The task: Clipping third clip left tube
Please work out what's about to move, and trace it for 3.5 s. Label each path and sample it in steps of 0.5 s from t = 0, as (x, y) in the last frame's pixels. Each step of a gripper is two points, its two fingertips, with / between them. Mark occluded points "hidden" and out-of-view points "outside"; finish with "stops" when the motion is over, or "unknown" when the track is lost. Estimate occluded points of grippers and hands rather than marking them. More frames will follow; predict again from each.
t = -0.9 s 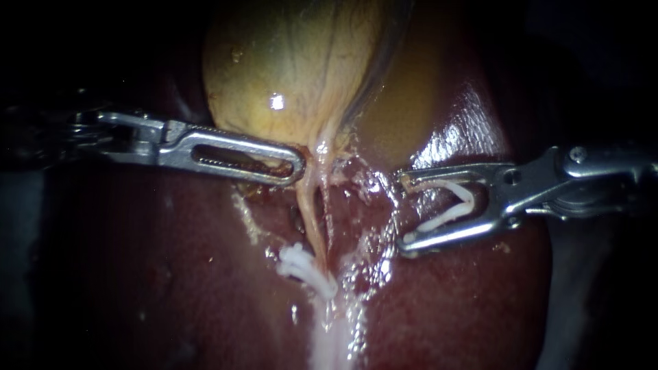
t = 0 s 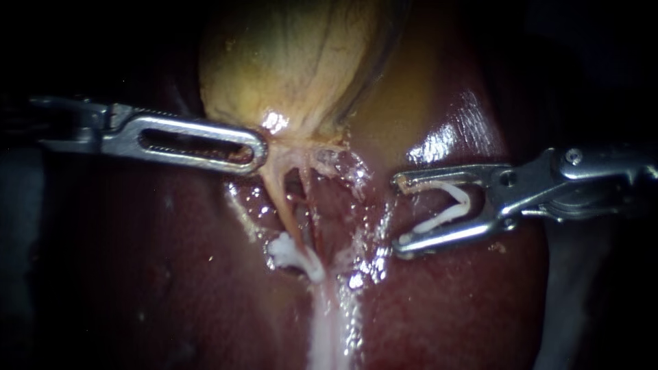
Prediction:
white surgical clip: (438, 210) (399, 210) (344, 213) (305, 220) (272, 222) (263, 217) (262, 210) (262, 206)
left gripper: (265, 153)/(264, 145) (266, 156)/(265, 148) (267, 157)/(266, 149) (271, 160)/(270, 151) (274, 160)/(273, 152) stops
right gripper: (394, 180)/(394, 250) (357, 181)/(354, 248) (306, 183)/(298, 251) (266, 192)/(263, 261) (234, 194)/(227, 261) (226, 195)/(218, 249) (224, 196)/(219, 230) (223, 196)/(222, 216)

